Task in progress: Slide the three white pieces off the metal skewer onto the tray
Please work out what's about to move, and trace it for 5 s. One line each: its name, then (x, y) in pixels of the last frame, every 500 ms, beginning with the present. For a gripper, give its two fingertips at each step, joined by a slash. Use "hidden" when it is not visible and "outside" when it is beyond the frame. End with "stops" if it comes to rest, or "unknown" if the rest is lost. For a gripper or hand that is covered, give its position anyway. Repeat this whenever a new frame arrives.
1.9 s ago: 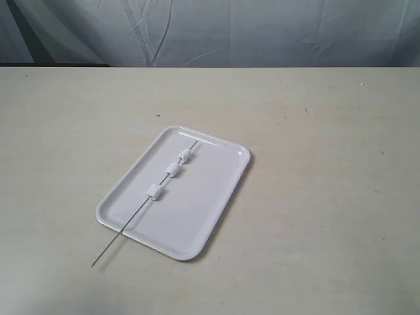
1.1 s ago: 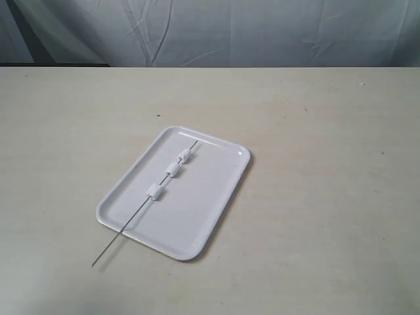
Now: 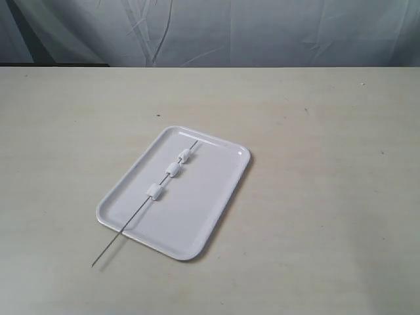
thin metal skewer: (144, 203) (144, 203) (144, 203) (144, 203) (144, 203) (144, 203) (144, 203) (144, 203) (144, 203) (148, 201) (144, 193)
white foam piece: (185, 156) (185, 156) (185, 156) (185, 156) (185, 156) (185, 156) (185, 156) (185, 156) (185, 156) (192, 153) (187, 134)
white foam piece: (173, 169) (173, 169) (173, 169) (173, 169) (173, 169) (173, 169) (173, 169) (173, 169) (173, 169) (179, 167) (175, 151)
white foam piece: (155, 192) (155, 192) (155, 192) (155, 192) (155, 192) (155, 192) (155, 192) (155, 192) (155, 192) (159, 190) (155, 177)
robot's left gripper: outside outside (5, 21)/(5, 21) (92, 111)/(92, 111) (73, 93)/(73, 94) outside (93, 228)/(93, 228) (98, 244)/(110, 252) (103, 251)/(115, 259) (116, 248)/(117, 248) (108, 258)/(109, 258)
robot's right gripper: outside outside outside (368, 117)/(368, 117) (365, 120)/(365, 120) (363, 120)/(363, 120) (358, 121)/(358, 121) (357, 132)/(357, 132) (355, 134)/(355, 134) (350, 131)/(350, 131) (249, 133)/(267, 142)

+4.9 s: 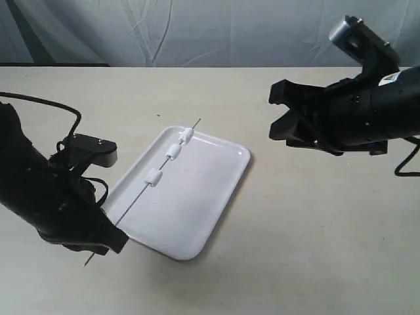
thin metal skewer: (142, 192) (149, 194) (155, 196) (158, 197) (157, 199) (139, 223) (140, 232) (123, 221) (109, 216) (124, 210) (135, 205)
white foam piece: (186, 135) (192, 129) (197, 123) (200, 121) (201, 122) (193, 110) hidden hidden (181, 186) stops
white foam piece: (174, 152) (179, 147) (185, 143) (187, 142) (188, 144) (171, 156) (162, 188) (142, 180) (127, 175) (142, 162) (154, 149)
white foam piece: (154, 177) (160, 176) (166, 175) (169, 177) (168, 179) (152, 194) (148, 214) (131, 204) (116, 198) (130, 191) (142, 186)
robot's left gripper: (108, 246)/(109, 247) (105, 264)/(106, 265) (127, 266)/(128, 266) (128, 273)/(129, 273) (127, 274)/(128, 275) (113, 302)/(114, 302) outside (93, 304)/(95, 304) (82, 292)/(83, 293) (115, 273)/(117, 274) (116, 278)/(118, 279)
robot's right gripper: (270, 131)/(287, 139) (197, 130)/(220, 147) (187, 114)/(208, 131) (191, 119)/(202, 127) (194, 121)/(199, 125) (189, 109)/(193, 113) (198, 64)/(202, 67) (189, 159)/(194, 161) (171, 179)/(189, 186) (139, 167)/(155, 175) (143, 159)/(159, 167)

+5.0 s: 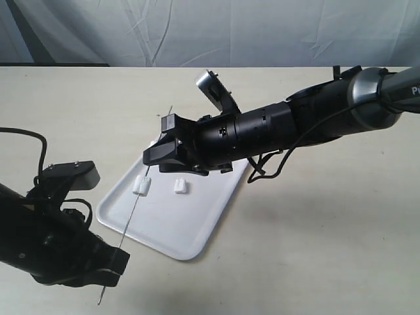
thin metal skewer: (135, 205) (143, 204) (145, 207) (142, 209) (136, 221) (129, 233) (131, 210) (133, 188) (139, 177) (140, 170) (127, 195)
white foam piece: (154, 149) hidden hidden hidden hidden hidden hidden (146, 207) stops
white foam piece: (142, 186) (150, 184) (153, 187) (151, 190) (143, 202) (136, 214) (138, 191) (140, 169) (143, 157) (144, 154) (153, 100)
robot's left gripper: (116, 278)/(118, 279) (119, 277)/(120, 277) (125, 279)/(127, 279) (122, 278)/(123, 278) (107, 301)/(109, 301) (103, 312)/(104, 313) (101, 261)/(103, 262) (111, 246)/(112, 246) (125, 245)/(126, 245) (127, 239)/(129, 239) (121, 266)/(122, 266)
robot's right gripper: (143, 159)/(159, 167) (151, 155)/(167, 163) (151, 155)/(167, 163) (155, 156)/(161, 159) (161, 137)/(167, 141) (183, 95)/(187, 99) (171, 169)/(185, 173) (142, 163)/(155, 168) (137, 152)/(149, 159) (139, 151)/(145, 155) (131, 115)/(137, 119)

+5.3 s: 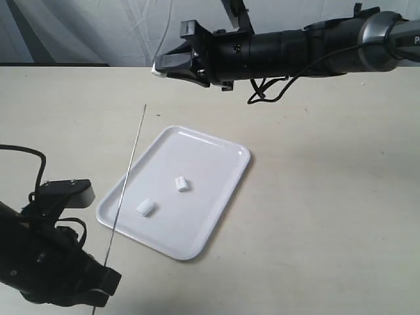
thin metal skewer: (119, 210) (112, 197) (129, 207) (142, 206) (156, 205) stops
white foam piece: (146, 207) (146, 207) (146, 207) (136, 199) (125, 191) stops
white foam piece: (159, 68) (205, 186) (205, 180) stops
robot's left gripper: (105, 299)/(107, 299) (84, 276)/(85, 277) (93, 271)/(94, 272) (117, 251)/(118, 251) (93, 236)/(104, 244) (48, 164)/(62, 173) outside outside outside outside outside
robot's right gripper: (155, 65)/(161, 70) (196, 176)/(208, 174) (185, 150)/(203, 146) (201, 129)/(219, 120) (205, 127)/(222, 119) (228, 111)/(245, 100) (357, 104)/(382, 78) outside outside outside outside

